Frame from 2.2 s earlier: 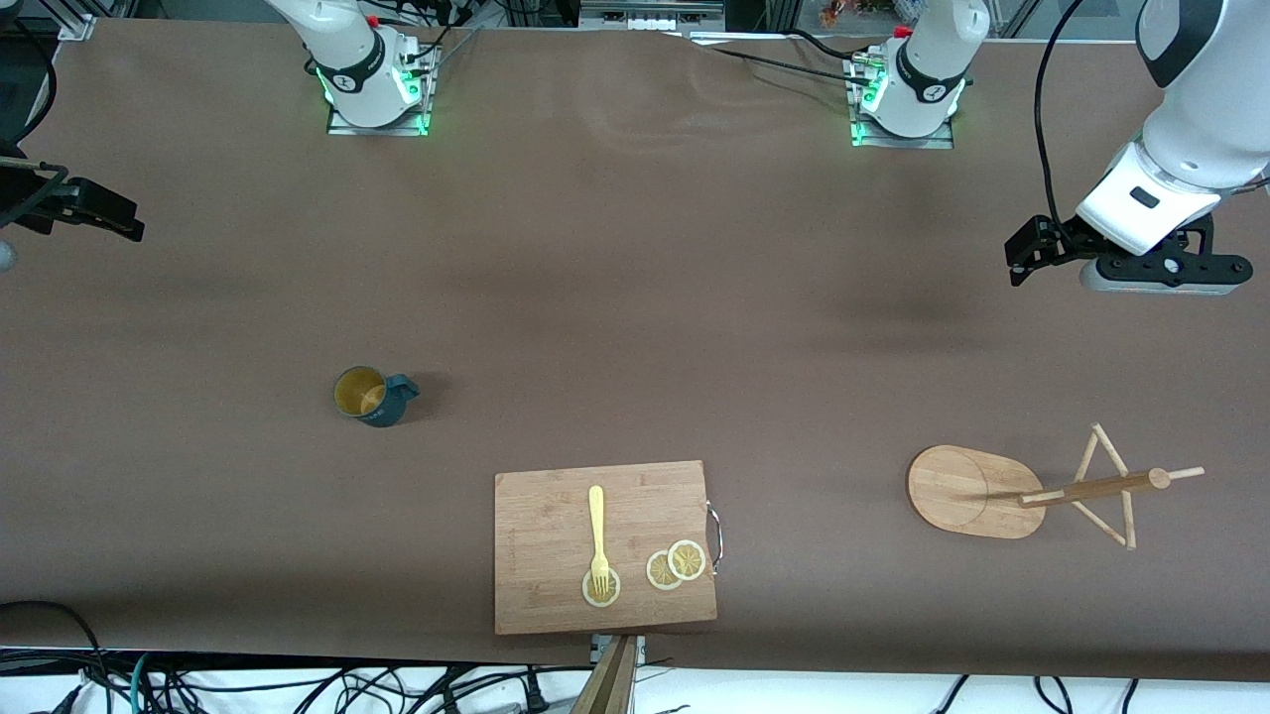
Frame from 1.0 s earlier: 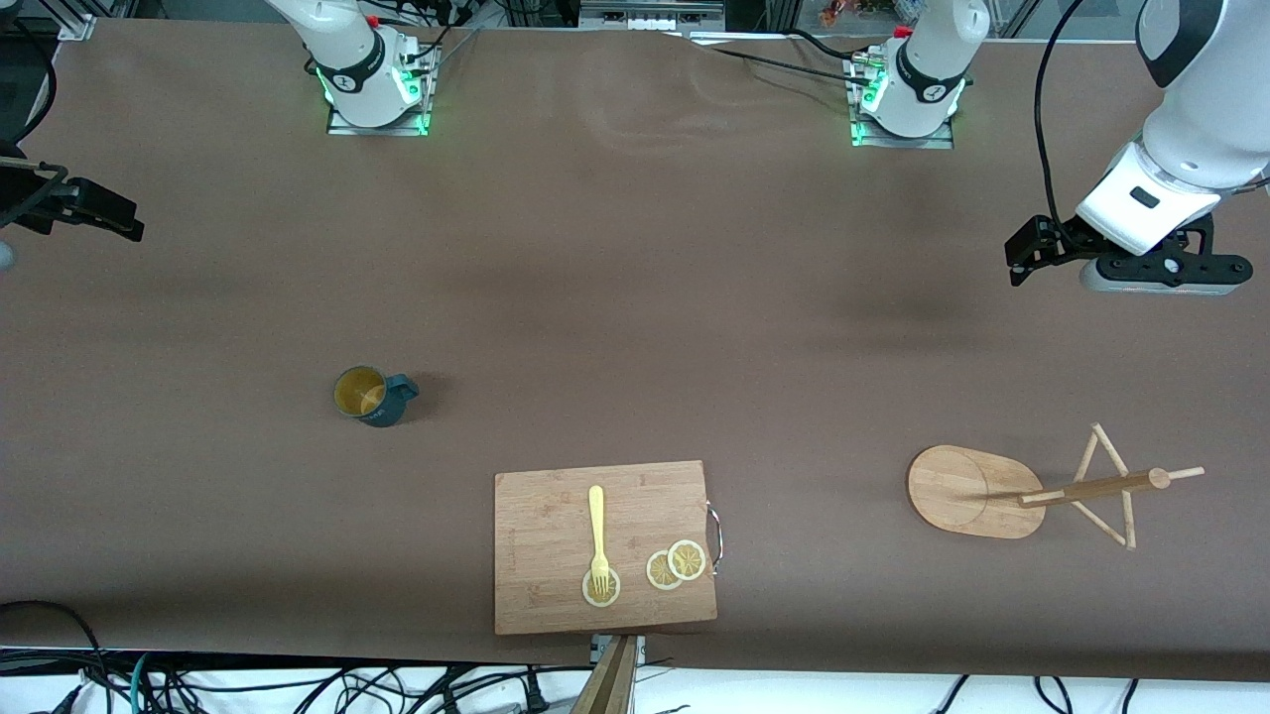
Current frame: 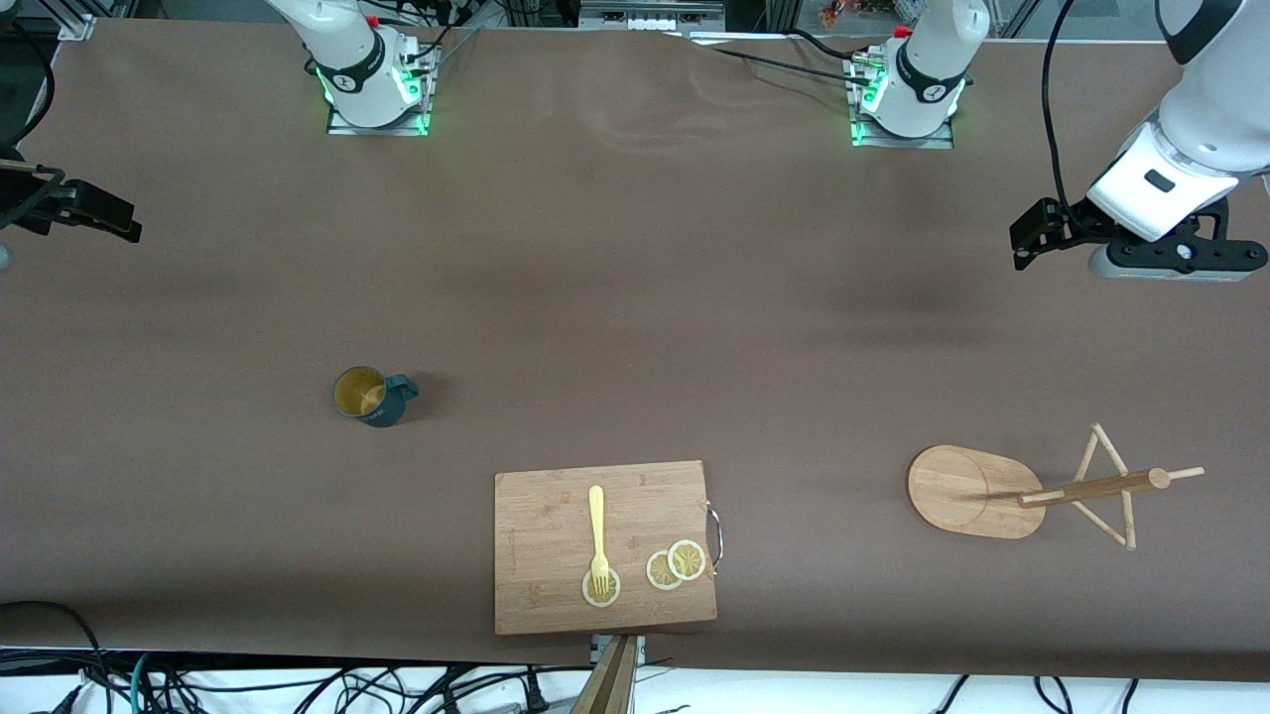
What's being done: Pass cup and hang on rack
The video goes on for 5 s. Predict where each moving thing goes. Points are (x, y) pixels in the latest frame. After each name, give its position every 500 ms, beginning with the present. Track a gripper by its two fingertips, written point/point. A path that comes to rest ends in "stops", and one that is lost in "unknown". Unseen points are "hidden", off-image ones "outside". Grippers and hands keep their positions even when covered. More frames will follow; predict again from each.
robot's right gripper: (51, 227)/(134, 234) (51, 227)/(134, 234) (73, 243)/(152, 250) (89, 254)/(166, 260) (129, 275)/(201, 278) (208, 324)/(271, 324) (255, 355)/(313, 354) (277, 381)/(332, 380) (293, 392)/(348, 390) (307, 396)/(360, 394) (326, 396)/(350, 395)

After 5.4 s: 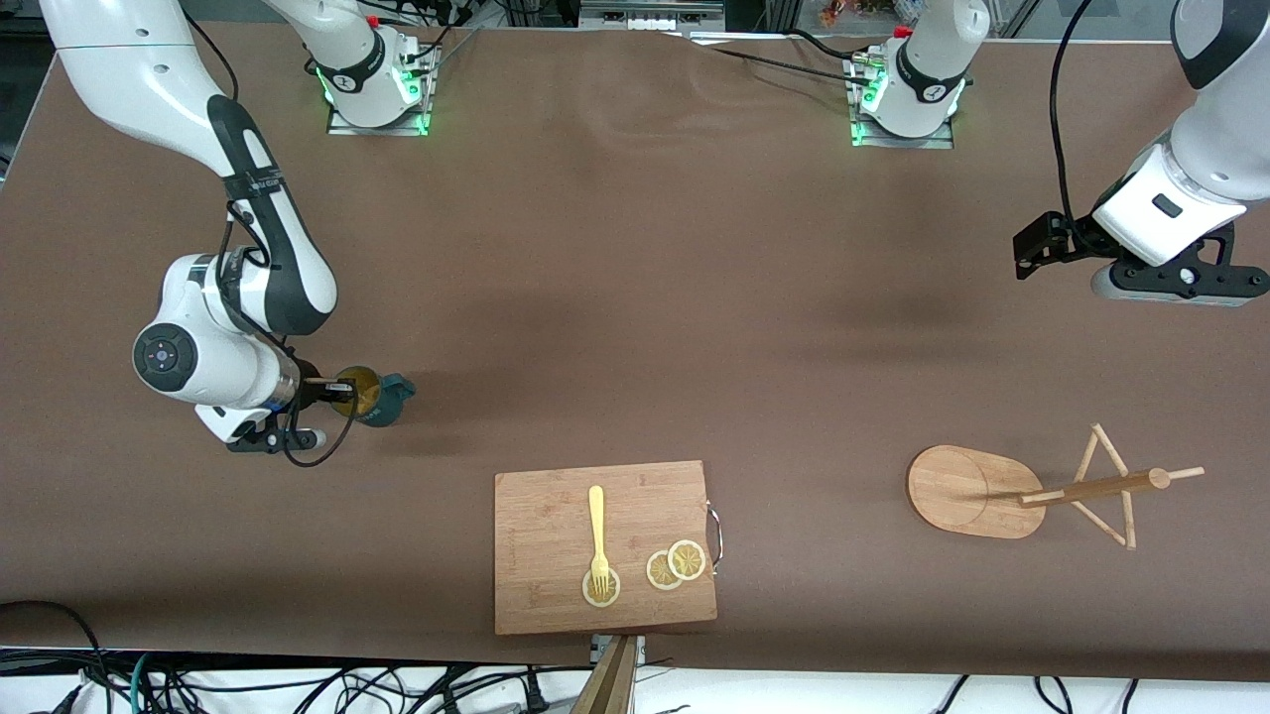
teal mug with yellow inside: (371, 397) (458, 385) (545, 372) (623, 354) (687, 324) (720, 308) stops
robot's left gripper: (1021, 271)/(1100, 277) (1021, 271)/(1100, 277) (1021, 271)/(1100, 277) (1021, 271)/(1100, 277) (1021, 271)/(1100, 277) (1021, 271)/(1100, 277) (1022, 271)/(1100, 277) (1023, 271)/(1101, 277) (990, 262)/(1062, 270) (937, 233)/(997, 258) (873, 267)/(909, 310)
robot's right gripper: (339, 397)/(342, 396) (370, 405)/(373, 405) (497, 380)/(500, 380) (604, 344)/(606, 345) (662, 318)/(664, 319) (694, 289)/(696, 290) (699, 292)/(706, 295) (680, 288)/(724, 300) (612, 306)/(672, 316) (474, 342)/(543, 342) (315, 359)/(393, 354)

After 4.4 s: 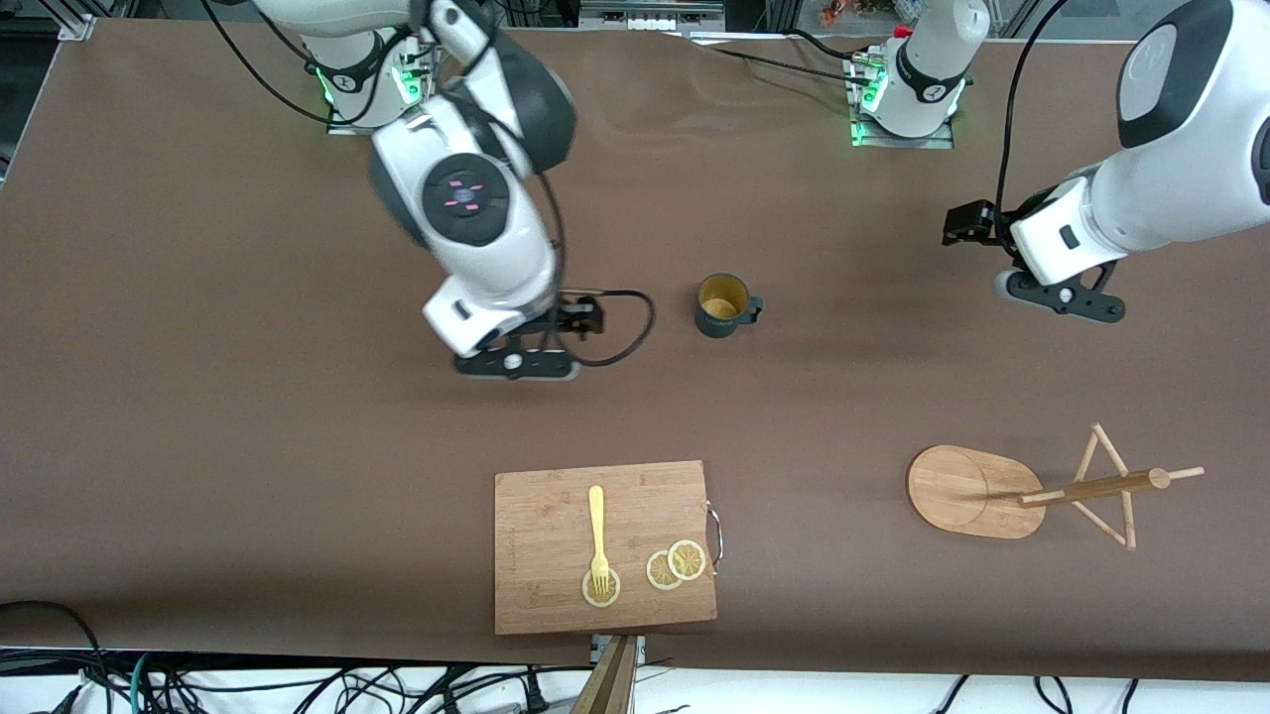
teal mug with yellow inside: (726, 305) (726, 305) (726, 305) (726, 305) (726, 305) (726, 305) (726, 305) (742, 314) (797, 317) (885, 317) (953, 314)
robot's left gripper: (949, 237)/(1013, 256) (891, 256)/(934, 296) (839, 277)/(863, 327) (790, 285)/(800, 337) (772, 285)/(773, 336) (755, 292)/(758, 339) (747, 306)/(748, 323) (763, 316)/(764, 327) (821, 315)/(822, 327) (904, 305)/(903, 318) (971, 294)/(968, 304)
robot's right gripper: (516, 330)/(584, 333) (353, 355)/(429, 350) (191, 345)/(274, 345) (112, 294)/(193, 299) (11, 238)/(93, 253) (1, 228)/(89, 236) (9, 230)/(96, 236) stops

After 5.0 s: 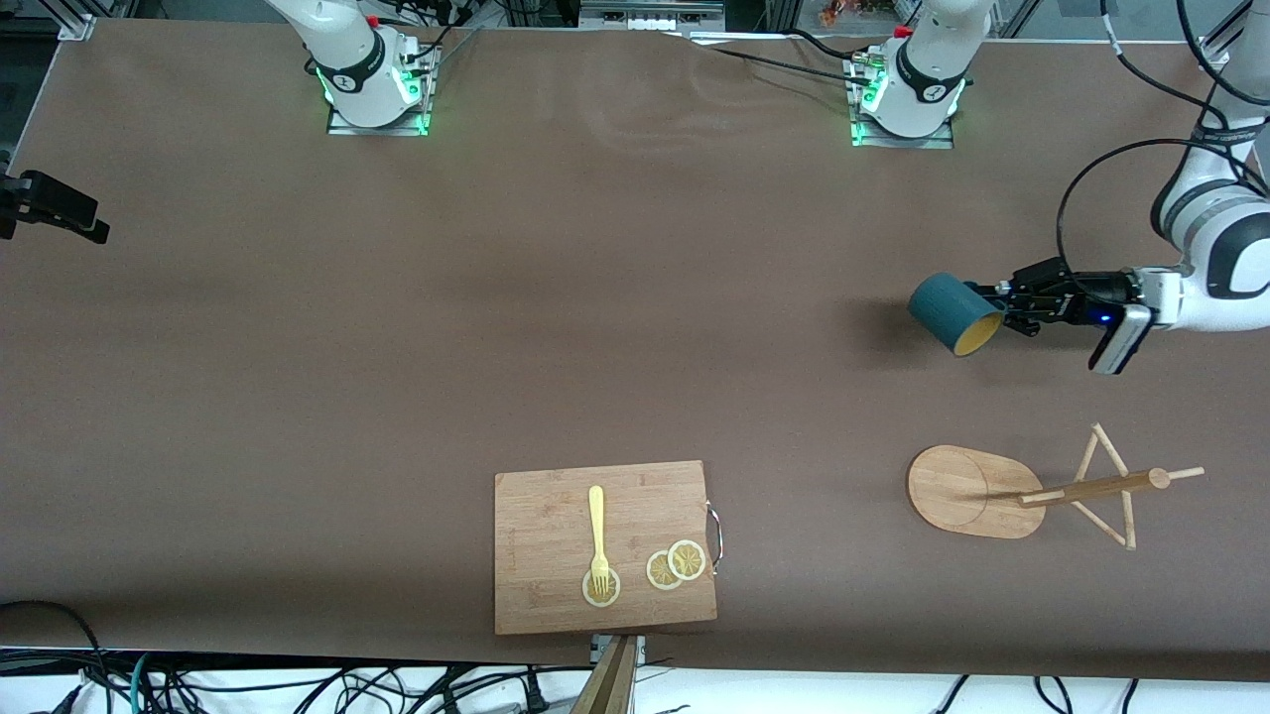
teal mug with yellow inside: (956, 313) (995, 323) (1019, 348) (1041, 375) (1063, 385) (1076, 403) (1079, 411) (1091, 423) (1093, 432) stops
robot's left gripper: (974, 294)/(971, 303) (1015, 299)/(1010, 305) (1043, 321)/(1036, 324) (1068, 349)/(1060, 349) (1093, 357)/(1085, 357) (1100, 375)/(1092, 374) (1102, 381)/(1093, 379) (1118, 391)/(1108, 388) (1119, 400)/(1107, 397) (1129, 397)/(1098, 393) (1122, 367)/(1120, 368)

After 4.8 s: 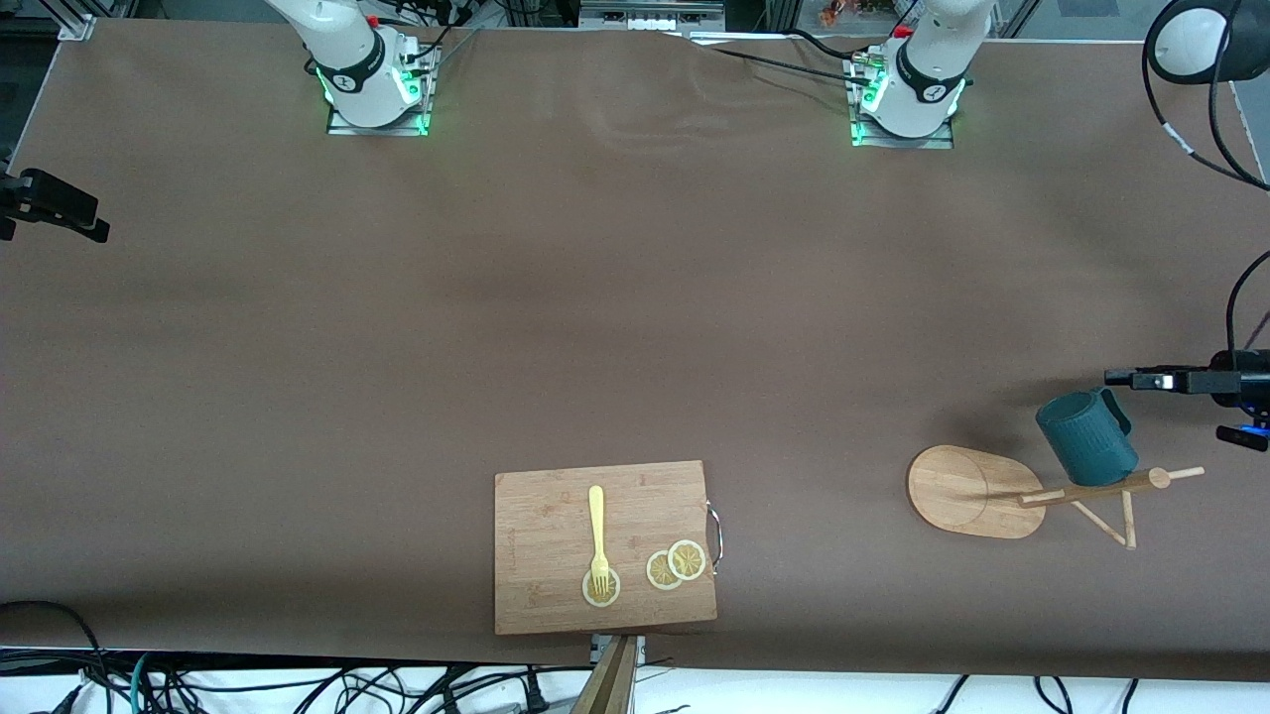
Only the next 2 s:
robot's left gripper: (1128, 379)/(1105, 376) (1119, 343)/(1157, 353) (1055, 307)/(1127, 321) (1016, 279)/(1090, 295) (1037, 271)/(1118, 286)

